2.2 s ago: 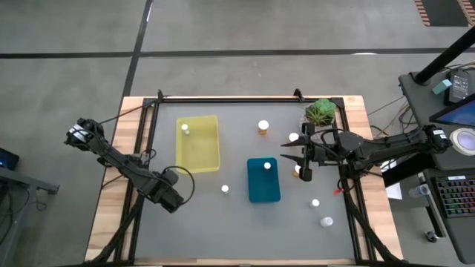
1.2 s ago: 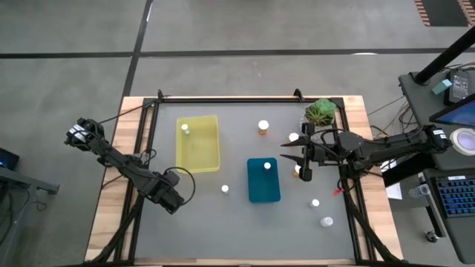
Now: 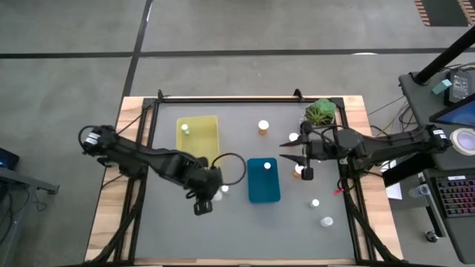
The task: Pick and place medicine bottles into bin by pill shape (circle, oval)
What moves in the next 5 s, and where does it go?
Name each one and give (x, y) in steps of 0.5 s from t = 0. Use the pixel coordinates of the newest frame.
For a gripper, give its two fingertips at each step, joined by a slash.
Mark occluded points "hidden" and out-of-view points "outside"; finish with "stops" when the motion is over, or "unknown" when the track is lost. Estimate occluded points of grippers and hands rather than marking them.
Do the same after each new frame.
white pill bottle: (217, 195) (233, 182) (251, 177) (252, 174) (254, 170) (256, 169) (260, 168) (269, 161) (311, 137) (300, 145) (275, 158)
robot's left gripper: (212, 188)/(212, 195) (233, 170)/(230, 177) (249, 171)/(246, 177) (250, 168)/(247, 174) (252, 164)/(250, 171) (254, 164)/(251, 171) (251, 158)/(246, 171) (241, 155)/(238, 169) (241, 153)/(238, 167) (240, 153)/(238, 167) (242, 155)/(241, 170)
robot's right gripper: (280, 155)/(280, 147) (280, 159)/(280, 152) (273, 169)/(273, 159) (263, 177)/(262, 161) (258, 179)/(257, 164) (257, 175)/(257, 168) (262, 175)/(261, 167) (269, 170)/(266, 161) (309, 149)/(300, 140) (303, 151)/(296, 143) (269, 171)/(266, 162)

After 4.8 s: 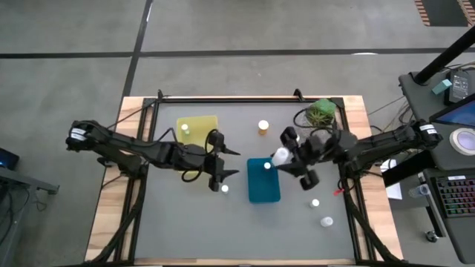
white pill bottle: (281, 156) (265, 161) stops
robot's left gripper: (240, 154)/(239, 169) (243, 156)/(244, 172) (251, 155)/(253, 172) (259, 154)/(262, 170) (262, 152)/(264, 167) (265, 156)/(266, 163) (265, 156)/(266, 164) (263, 158)/(264, 165) (262, 157)/(263, 164) stops
robot's right gripper: (276, 167)/(271, 157) (261, 167)/(260, 158) (259, 165)/(259, 156) (259, 165)/(259, 157) (259, 165)/(259, 157) (259, 165)/(259, 157) (260, 168)/(260, 155) (272, 164)/(272, 151) (265, 165)/(266, 152) (261, 163)/(262, 153) (262, 162)/(263, 154)

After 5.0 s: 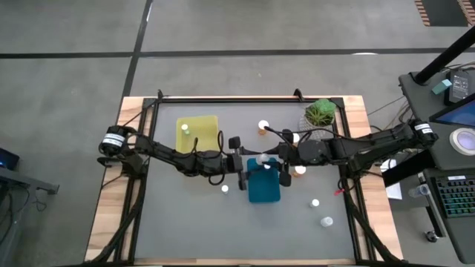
white pill bottle: (262, 159) (263, 163) (260, 169) (256, 172) stops
robot's left gripper: (261, 154)/(264, 166) (248, 151)/(250, 165) (235, 145)/(238, 160) stops
robot's right gripper: (262, 162)/(263, 154) (264, 165)/(265, 158) (256, 173)/(257, 166) (253, 176)/(254, 169) (252, 175)/(253, 168) (252, 175)/(254, 166) (256, 173)/(257, 163) (276, 169)/(282, 162) (295, 173)/(307, 166) stops

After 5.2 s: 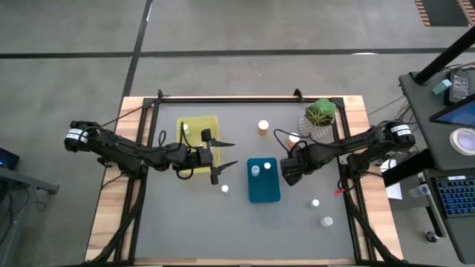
robot's right gripper: (296, 173)/(305, 166) (297, 172)/(305, 167) (296, 170)/(304, 164) (289, 167)/(297, 160) (278, 169)/(284, 161) (271, 175)/(276, 166) (266, 185)/(270, 175) (267, 188)/(270, 178) (270, 189)/(273, 180) (269, 192)/(274, 179) (270, 182)/(274, 169)

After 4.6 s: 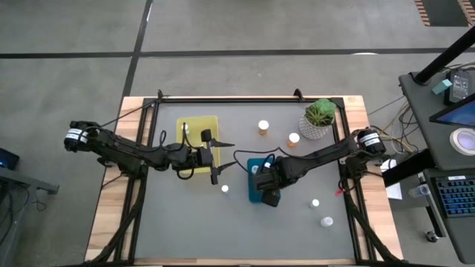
robot's left gripper: (235, 146)/(237, 160) (235, 146)/(237, 161) (231, 161)/(231, 175) (229, 179)/(228, 192) (228, 183)/(228, 195) (229, 181)/(228, 194) (226, 187)/(226, 199) (227, 187)/(227, 197) (226, 188)/(226, 193) (217, 175)/(217, 181) (195, 154)/(198, 158)
robot's right gripper: (269, 192)/(274, 178) (272, 178)/(276, 164) (266, 163)/(269, 147) (279, 157)/(281, 140) (283, 157)/(285, 140) stops

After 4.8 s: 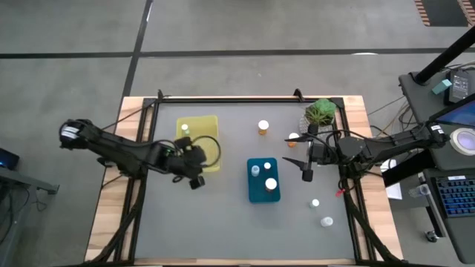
robot's left gripper: (205, 159)/(206, 164) (188, 150)/(191, 153) (186, 151)/(190, 154) (187, 153)/(191, 156) (184, 152)/(190, 156) (188, 148)/(193, 153) (215, 150)/(217, 158) (228, 154)/(227, 163) (219, 148)/(218, 157) (207, 143)/(208, 152) (204, 140)/(205, 149)
robot's right gripper: (283, 157)/(284, 141) (283, 157)/(284, 141) (283, 157)/(284, 141) (283, 157)/(284, 141) (283, 157)/(284, 141) (283, 157)/(284, 141) (283, 157)/(285, 141) (277, 159)/(279, 144) (265, 143)/(270, 130) (254, 133)/(262, 123) (253, 123)/(263, 115)

